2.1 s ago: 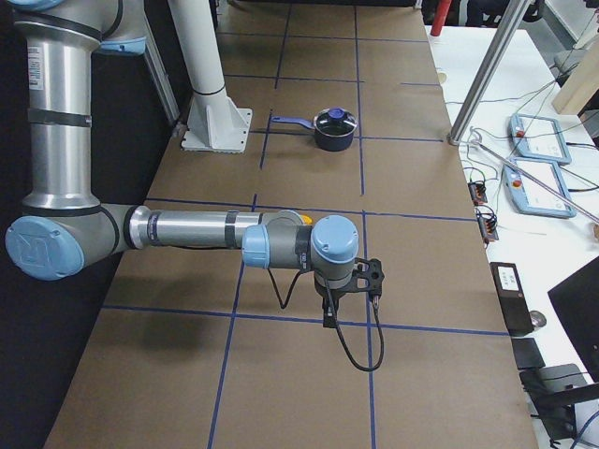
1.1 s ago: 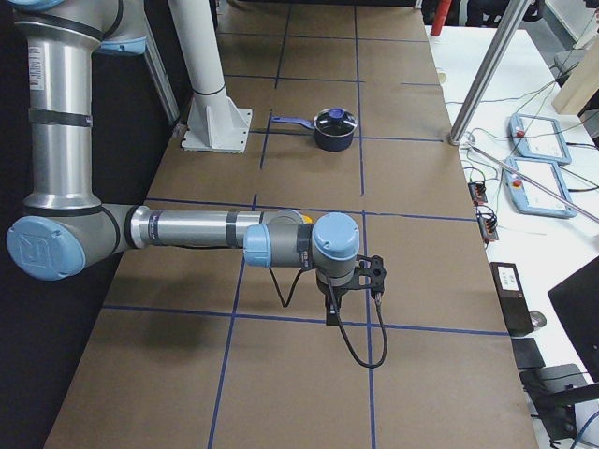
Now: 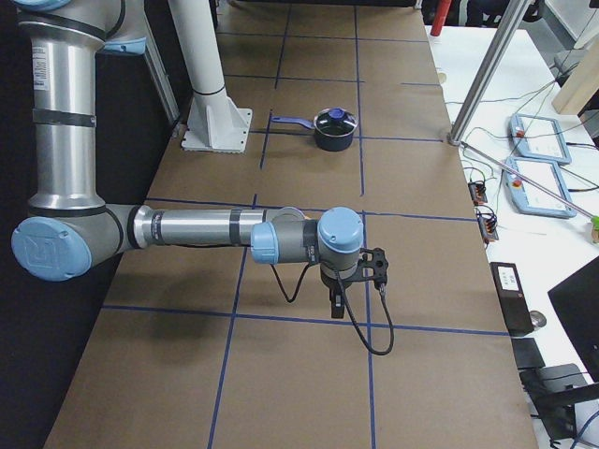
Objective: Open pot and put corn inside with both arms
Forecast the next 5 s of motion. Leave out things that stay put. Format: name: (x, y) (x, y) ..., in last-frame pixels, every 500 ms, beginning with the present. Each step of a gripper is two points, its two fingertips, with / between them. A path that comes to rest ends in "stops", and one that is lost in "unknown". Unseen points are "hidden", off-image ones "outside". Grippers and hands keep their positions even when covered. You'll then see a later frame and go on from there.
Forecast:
robot's left gripper: outside outside/(339, 3) (345, 16)/(339, 25) (333, 44)/(329, 54) (332, 64)/(329, 76) (335, 86)/(332, 98) (337, 98)/(334, 111) (337, 105)/(333, 117) (336, 110)/(333, 122) stops
robot's right gripper: (336, 278)/(337, 311) (342, 272)/(345, 305) (342, 269)/(345, 301) (342, 264)/(347, 296) (341, 258)/(346, 290) (341, 255)/(345, 286) stops

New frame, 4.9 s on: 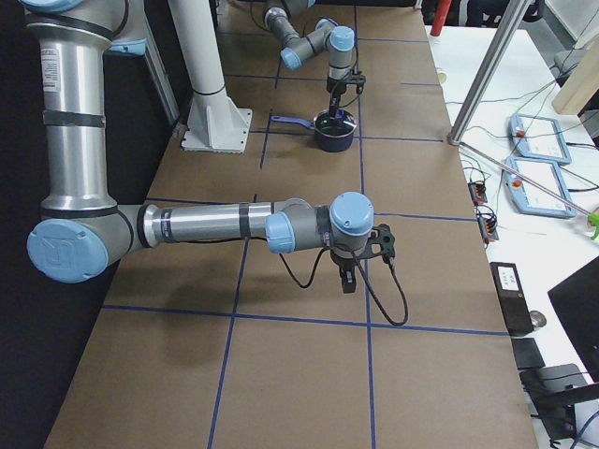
glass lid with blue knob: (335, 121) (336, 107) (337, 93) (336, 87) (333, 89) (331, 90) (329, 94) stops
robot's left gripper: (333, 114)/(331, 123) (334, 104)/(332, 113) (337, 89)/(335, 97) (333, 73)/(330, 80) (330, 74)/(327, 82) (329, 82)/(327, 90) (329, 87)/(327, 95) stops
robot's right gripper: (342, 253)/(346, 285) (343, 251)/(348, 283) (344, 238)/(348, 269) (344, 231)/(348, 261) (343, 221)/(345, 250) (340, 207)/(341, 234) (341, 192)/(340, 218) (339, 185)/(338, 209) (335, 184)/(335, 208) (333, 184)/(333, 208) (326, 188)/(326, 210)

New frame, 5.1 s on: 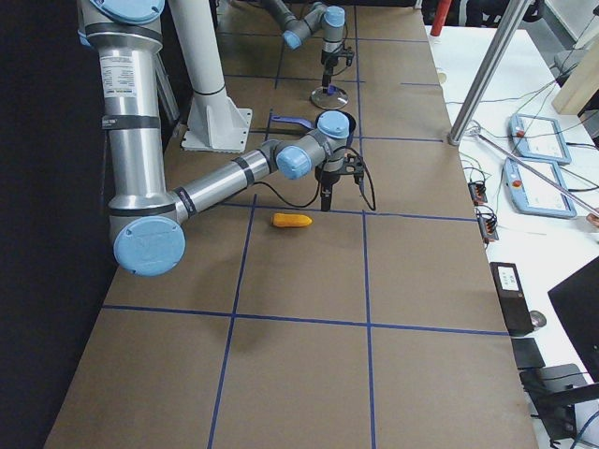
yellow corn cob: (292, 221) (292, 221) (292, 221) (292, 220) (294, 217) (306, 191) (319, 159) (325, 132) (329, 127) (331, 128) (333, 130)
robot's left gripper: (327, 84)/(324, 93) (328, 75)/(326, 83) (328, 70)/(326, 78) (329, 69)/(326, 77) (331, 66)/(329, 74) (336, 55)/(334, 63) (342, 41)/(338, 49) (346, 21)/(340, 30) (346, 6)/(339, 15) (346, 2)/(339, 11) outside/(338, 8)
robot's right gripper: (324, 189)/(324, 210) (312, 192)/(311, 212) (294, 204)/(293, 225) (290, 210)/(290, 229) (291, 215)/(290, 223) (298, 199)/(298, 207) (318, 153)/(318, 160) (323, 127)/(322, 133) (332, 122)/(331, 128) (336, 120)/(335, 126) (335, 109)/(334, 123)

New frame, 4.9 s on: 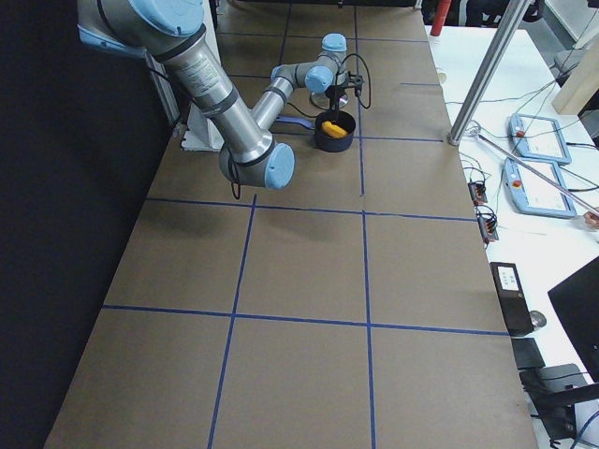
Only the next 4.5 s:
robot's left gripper: outside/(338, 8) outside/(336, 5) outside stops
robot's right gripper: (335, 113)/(334, 124) (340, 105)/(339, 121) (361, 125)/(363, 144) (361, 188)/(367, 211) (339, 239)/(343, 267) (330, 265)/(329, 296) (321, 279)/(322, 312) (317, 288)/(318, 321) (322, 288)/(322, 322) (322, 288)/(323, 322)

